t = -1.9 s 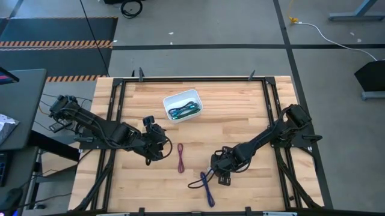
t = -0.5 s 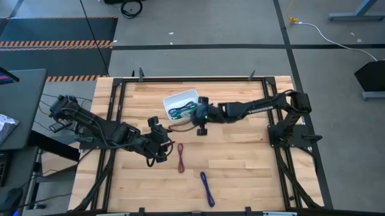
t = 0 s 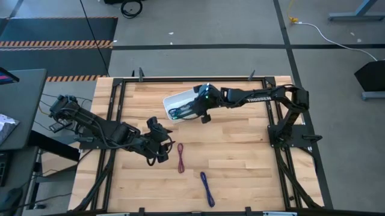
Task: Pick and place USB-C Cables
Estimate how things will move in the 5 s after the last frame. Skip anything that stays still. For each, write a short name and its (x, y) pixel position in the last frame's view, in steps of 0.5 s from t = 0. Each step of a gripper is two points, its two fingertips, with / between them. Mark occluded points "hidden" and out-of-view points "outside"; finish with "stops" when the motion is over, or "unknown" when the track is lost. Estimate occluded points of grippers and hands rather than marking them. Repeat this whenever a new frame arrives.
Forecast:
robot's left gripper: (172, 132)/(175, 141) (174, 132)/(177, 141) (174, 132)/(177, 141) (173, 132)/(176, 141) (168, 129)/(172, 138) (173, 139)/(178, 143) (177, 150)/(183, 153) (178, 153)/(183, 155) (177, 154)/(182, 157) (180, 152)/(180, 152) (177, 127)/(177, 128)
robot's right gripper: (190, 107)/(190, 106) (190, 106)/(189, 104) (189, 107)/(188, 101) (189, 114)/(189, 107) (195, 141)/(194, 133) (210, 127)/(211, 119) (216, 119)/(217, 112) (216, 118)/(218, 111) (216, 119)/(218, 112) (217, 119)/(218, 112) (220, 115)/(222, 107)

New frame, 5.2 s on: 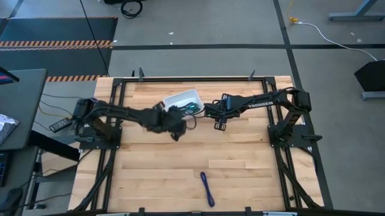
robot's left gripper: (173, 116)/(174, 117) (179, 100)/(180, 101) (181, 96)/(182, 97) (181, 96)/(182, 98) (180, 95)/(183, 101) (187, 100)/(189, 107) (184, 110)/(186, 117) (191, 120)/(192, 128) (196, 128)/(197, 136) (196, 134)/(197, 142) (195, 138)/(195, 146)
robot's right gripper: (220, 116)/(222, 109) (220, 114)/(222, 107) (216, 121)/(218, 113) (217, 124)/(219, 116) (217, 125)/(219, 118) (217, 131)/(219, 124) (212, 152)/(216, 145) (212, 173)/(217, 168) (210, 182)/(215, 177) (204, 196)/(208, 191) (206, 189)/(211, 184)

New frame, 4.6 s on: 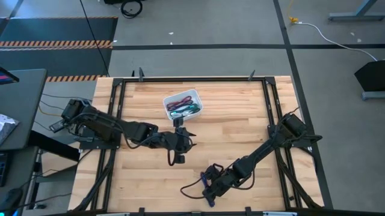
blue coiled cable: (208, 189) (208, 189) (208, 189) (211, 186) (206, 171) (199, 146) (191, 123) (185, 112) (184, 112) (183, 112) (181, 114)
robot's left gripper: (196, 136)/(196, 144) (195, 138)/(195, 146) (191, 138)/(192, 146) (188, 135)/(189, 143) (187, 136)/(187, 143) (182, 131)/(183, 139) (180, 132)/(182, 140) (181, 134)/(182, 142) (186, 134)/(188, 142) stops
robot's right gripper: (205, 195)/(209, 190) (206, 188)/(211, 183) (207, 185)/(211, 180) (210, 181)/(210, 181) (204, 172)/(204, 171) (200, 145)/(200, 145) (189, 121)/(189, 121) (184, 110)/(184, 110) (187, 106)/(186, 105) (186, 109)/(185, 105) (186, 111)/(185, 106)

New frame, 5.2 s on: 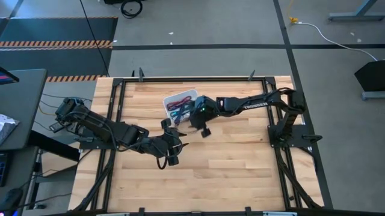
robot's right gripper: (188, 127)/(186, 122) (182, 133)/(180, 128) (176, 114)/(176, 109) (176, 121)/(175, 116) (175, 120)/(174, 115) (173, 118)/(173, 114) (173, 115)/(173, 115) (174, 118)/(174, 117) (172, 119)/(172, 112) stops

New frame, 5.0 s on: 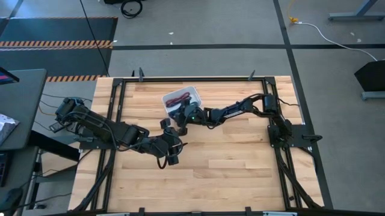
white plastic bin: (182, 103) (184, 100) (184, 100) (188, 109) (191, 119) (194, 127) stops
maroon coiled cable: (178, 100) (180, 97) (180, 97) (185, 106) (189, 115) (193, 122) (194, 122) stops
blue coiled cable: (180, 109) (183, 106) (183, 106) (186, 114) (189, 122) (192, 128) stops
robot's right gripper: (171, 117)/(171, 112) (182, 115)/(182, 107) (194, 112)/(194, 106) (196, 121)/(195, 117) (199, 130)/(199, 129) (201, 143)/(201, 143) (202, 142)/(202, 142) (203, 143)/(203, 141) (201, 142)/(201, 137) (205, 141)/(205, 137) (206, 143)/(205, 138)

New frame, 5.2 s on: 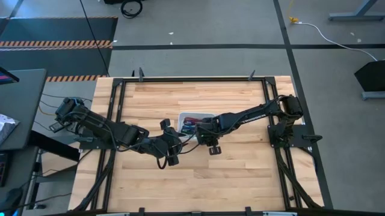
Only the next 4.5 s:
robot's right gripper: (207, 143)/(206, 139) (208, 146)/(206, 141) (208, 146)/(206, 142) (209, 145)/(208, 142) (210, 145)/(208, 143) (210, 144)/(209, 142) (211, 144)/(211, 143) stops

